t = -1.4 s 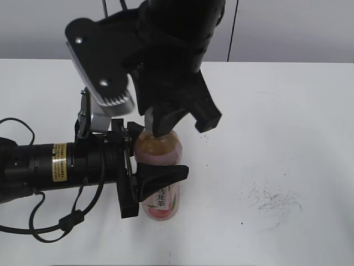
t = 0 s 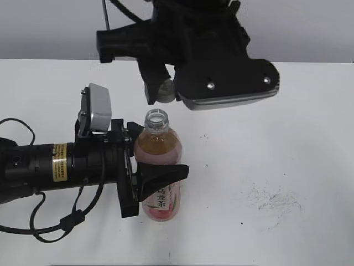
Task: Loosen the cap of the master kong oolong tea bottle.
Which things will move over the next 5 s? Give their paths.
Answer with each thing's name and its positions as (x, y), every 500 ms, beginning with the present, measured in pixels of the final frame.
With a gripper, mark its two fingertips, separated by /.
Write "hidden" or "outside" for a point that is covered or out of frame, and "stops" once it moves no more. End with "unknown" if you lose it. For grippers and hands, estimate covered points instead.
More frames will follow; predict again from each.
white bottle cap: (165, 91) hidden hidden (267, 194) (262, 199) stops
robot's left gripper: (180, 145)/(188, 167) (180, 145)/(188, 168) (180, 144)/(188, 167) (180, 144)/(188, 167) (180, 144)/(188, 167) (178, 139)/(188, 167) (175, 115)/(188, 143) (170, 75)/(185, 109) (129, 21)/(153, 56) (25, 47)/(60, 68) outside
robot's right gripper: (171, 95)/(150, 99) (208, 77)/(191, 68) (247, 131)/(247, 121) (259, 202)/(265, 193) (250, 204)/(267, 189) (251, 188)/(270, 173) (251, 187)/(271, 173) (250, 180)/(271, 167) (247, 168)/(269, 156) (253, 144)/(278, 131) (293, 86)/(325, 72)

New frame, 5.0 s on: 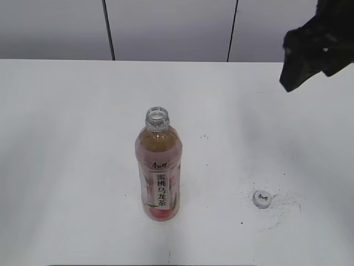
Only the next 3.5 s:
robot's right gripper: (288, 92)/(320, 78) outside outside stops

